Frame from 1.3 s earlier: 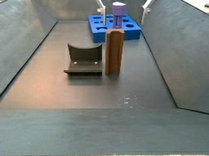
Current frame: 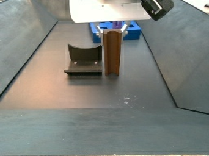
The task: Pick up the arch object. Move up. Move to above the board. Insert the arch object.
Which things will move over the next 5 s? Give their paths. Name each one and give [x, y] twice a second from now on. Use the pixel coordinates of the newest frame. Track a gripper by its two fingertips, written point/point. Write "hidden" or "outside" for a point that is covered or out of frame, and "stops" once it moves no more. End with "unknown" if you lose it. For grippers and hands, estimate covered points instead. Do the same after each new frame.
brown arch block: [112, 52] [112, 50] [111, 49] [110, 43] [106, 24] [102, 7] [108, 1] hidden hidden hidden hidden
gripper: [106, 44]/[118, 43] [105, 43]/[117, 42] [104, 43]/[117, 42] [104, 33]/[117, 33] [97, 11]/[111, 10] outside outside outside outside outside outside

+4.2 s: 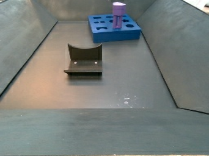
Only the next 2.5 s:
brown arch block: hidden hidden hidden [101, 9] [102, 12] [101, 14]
gripper: outside outside outside outside [96, 2]/[105, 1] [96, 7]/[104, 6]

